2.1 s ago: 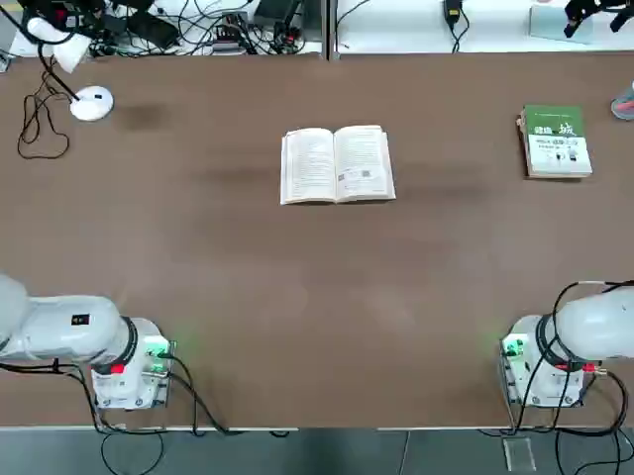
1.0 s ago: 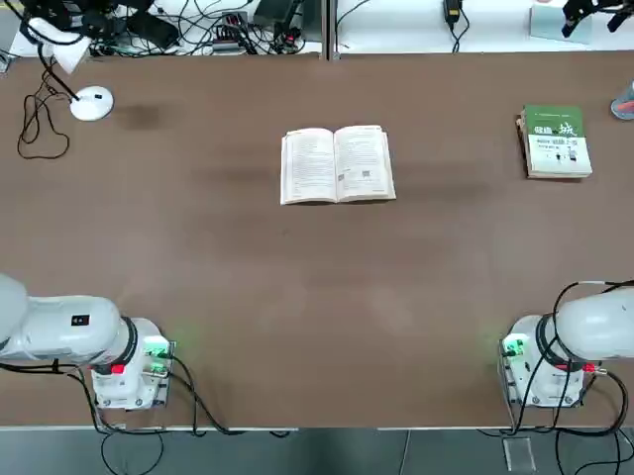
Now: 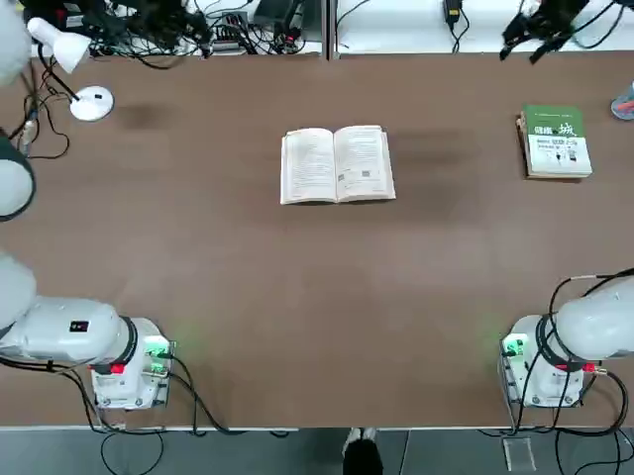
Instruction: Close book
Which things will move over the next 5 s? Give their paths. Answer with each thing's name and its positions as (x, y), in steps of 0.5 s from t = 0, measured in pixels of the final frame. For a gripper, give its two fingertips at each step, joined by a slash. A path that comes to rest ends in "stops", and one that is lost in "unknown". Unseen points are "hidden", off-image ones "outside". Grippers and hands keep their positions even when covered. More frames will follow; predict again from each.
left gripper: (174, 50)/(207, 54) (201, 62)/(233, 70) (215, 70)/(246, 79) (227, 77)/(256, 86) (236, 81)/(265, 92) (241, 85)/(269, 96) (246, 88)/(273, 99) (249, 90)/(276, 102) (251, 92)/(277, 104) (255, 95)/(281, 107) (261, 99)/(287, 111)
right gripper: (501, 59)/(532, 62) (476, 73)/(487, 76) (447, 84)/(452, 88) (418, 94)/(421, 98) (403, 111)/(406, 114) (392, 117)/(395, 121) (385, 126)/(388, 130) (380, 135)/(383, 139) (375, 144)/(378, 147) stops

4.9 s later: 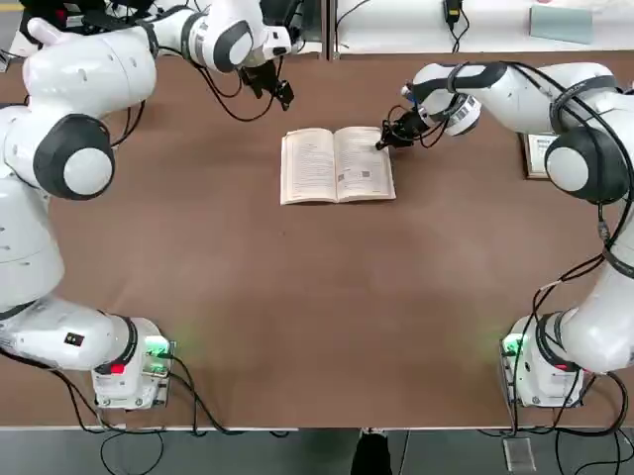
left gripper: (260, 98)/(285, 110) (267, 104)/(292, 116) (271, 105)/(295, 118) (276, 105)/(299, 120) (292, 110)/(309, 123) (313, 123)/(321, 127) (319, 129)/(323, 126) (318, 130)/(321, 127) (316, 135)/(319, 132) stops

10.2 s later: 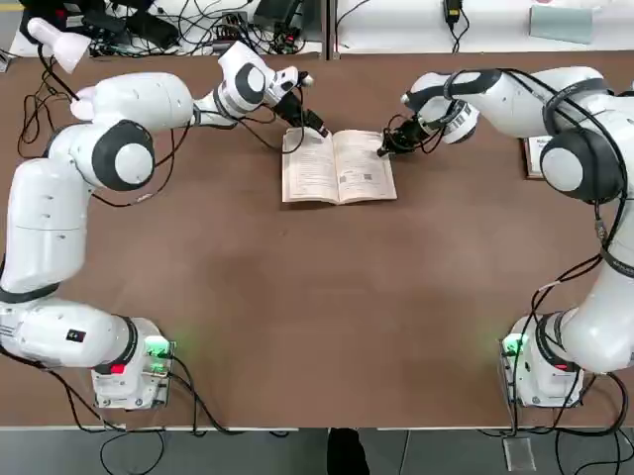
white paperback book: (338, 165) (337, 164) (337, 165) (338, 165) (339, 163) (341, 163) (342, 162) (341, 161) (344, 159) (350, 158) (356, 159)
left gripper: (324, 138)/(328, 133) (324, 133)/(328, 128) (324, 130)/(327, 126) (323, 127)/(328, 123) (321, 123)/(327, 120) (314, 123)/(326, 118) (306, 124)/(322, 116) (302, 124)/(320, 114) (306, 123)/(325, 112) (313, 124)/(331, 111) (316, 123)/(334, 109)

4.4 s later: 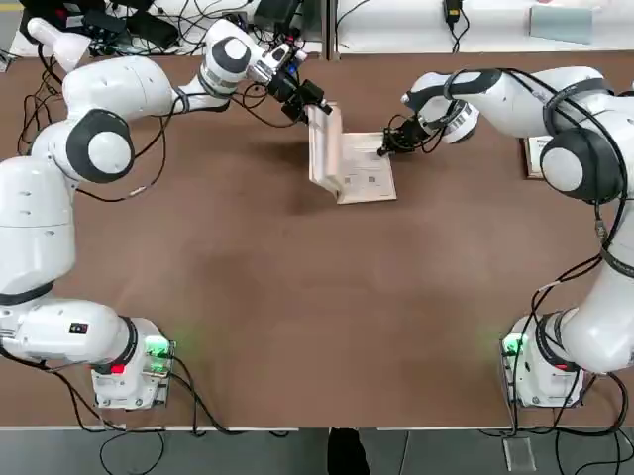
white paperback book: (349, 157) (355, 159) (361, 161) (364, 162) stops
left gripper: (312, 124)/(331, 111) (315, 123)/(334, 110) (319, 123)/(337, 108) (310, 111)/(330, 97) (294, 92)/(317, 80) (272, 75)/(300, 70) (252, 54)/(281, 47) (218, 39)/(251, 34) (174, 30)/(212, 24) (154, 34)/(196, 27) (133, 44)/(174, 42)
right gripper: (377, 152)/(380, 156) (378, 150)/(381, 154) (378, 148)/(381, 152) (387, 142)/(390, 146) (402, 134)/(405, 138) (432, 131)/(435, 135) (449, 118)/(462, 123) (469, 103)/(491, 103) (489, 85)/(516, 79) (505, 61)/(537, 54) (525, 43)/(566, 39)

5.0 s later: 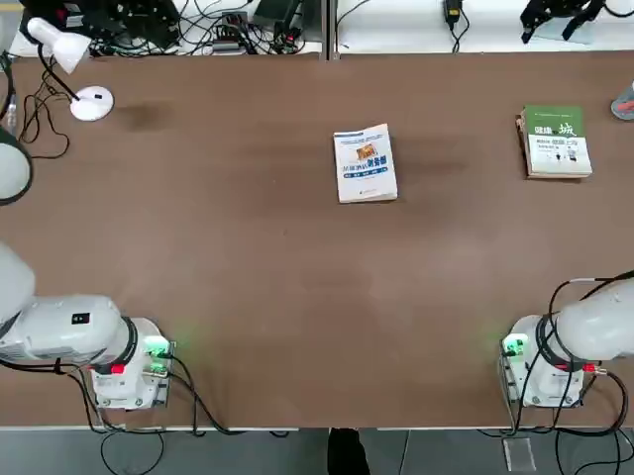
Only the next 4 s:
left gripper: (133, 44)/(174, 42) (114, 52)/(157, 54) (96, 61)/(140, 66) (94, 81)/(138, 85) (85, 74)/(128, 80) (78, 65)/(122, 70) (73, 61)/(117, 65) stops
right gripper: (525, 43)/(566, 39) (533, 39)/(577, 36) (542, 35)/(588, 34) (547, 34)/(593, 35) (549, 35)/(596, 36) (551, 36)/(597, 37) (552, 37)/(597, 38) (552, 35)/(598, 36) (552, 31)/(598, 31)

